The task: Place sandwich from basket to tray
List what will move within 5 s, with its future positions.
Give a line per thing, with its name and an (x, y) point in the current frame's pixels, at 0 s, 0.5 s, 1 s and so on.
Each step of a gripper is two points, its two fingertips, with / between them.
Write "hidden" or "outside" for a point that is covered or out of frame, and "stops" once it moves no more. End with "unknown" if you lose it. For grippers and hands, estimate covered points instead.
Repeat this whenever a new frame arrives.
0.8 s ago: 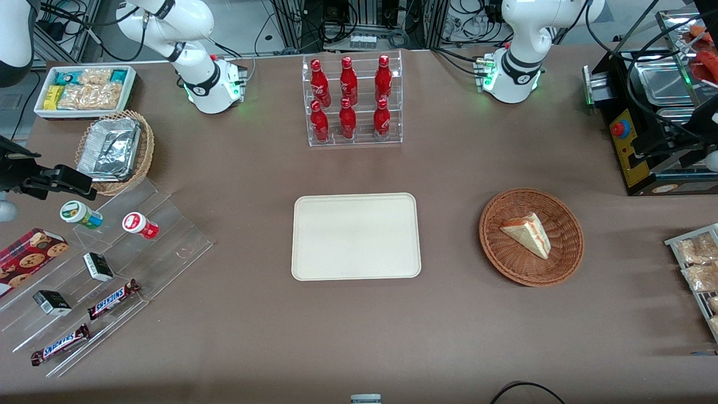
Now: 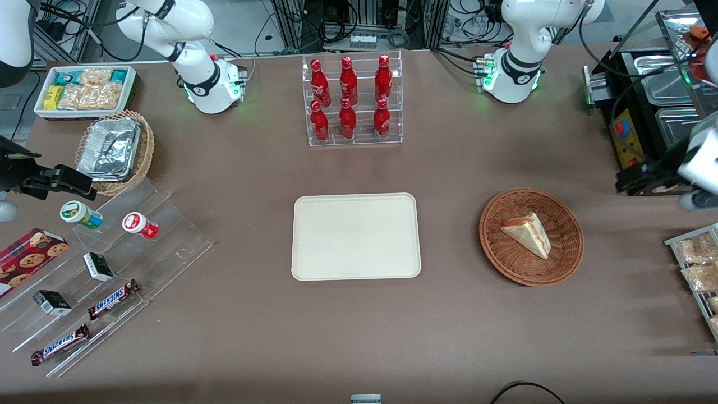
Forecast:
wrapped triangular sandwich: (528, 233) (528, 233) (528, 233) (528, 233) (528, 233) (530, 232) (525, 228) (484, 219) (410, 228) (369, 229) (350, 229)
gripper: (620, 187)/(663, 183) (587, 219)/(618, 205) (550, 227)/(573, 209) (534, 235)/(555, 215) (520, 237)/(539, 217) (526, 234)/(535, 225) (534, 221)/(538, 217) (478, 208)/(483, 206) (401, 211)/(406, 211) (357, 215)/(362, 215) (349, 218)/(354, 219)

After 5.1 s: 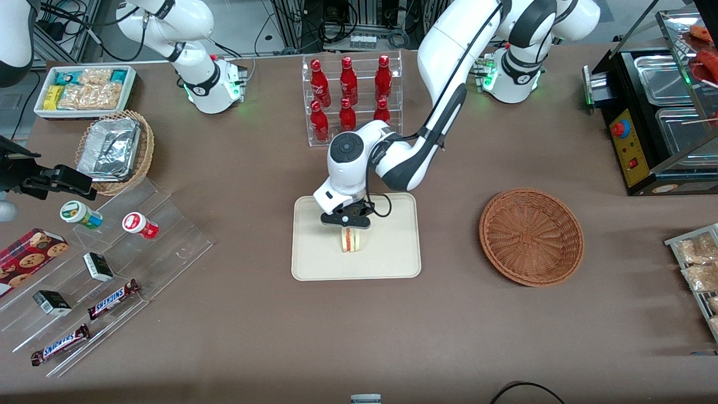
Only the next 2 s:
gripper: (349, 219)/(354, 219) (348, 219)/(373, 220) (426, 198)/(467, 189) (528, 194)/(573, 184) (605, 159)/(653, 155)

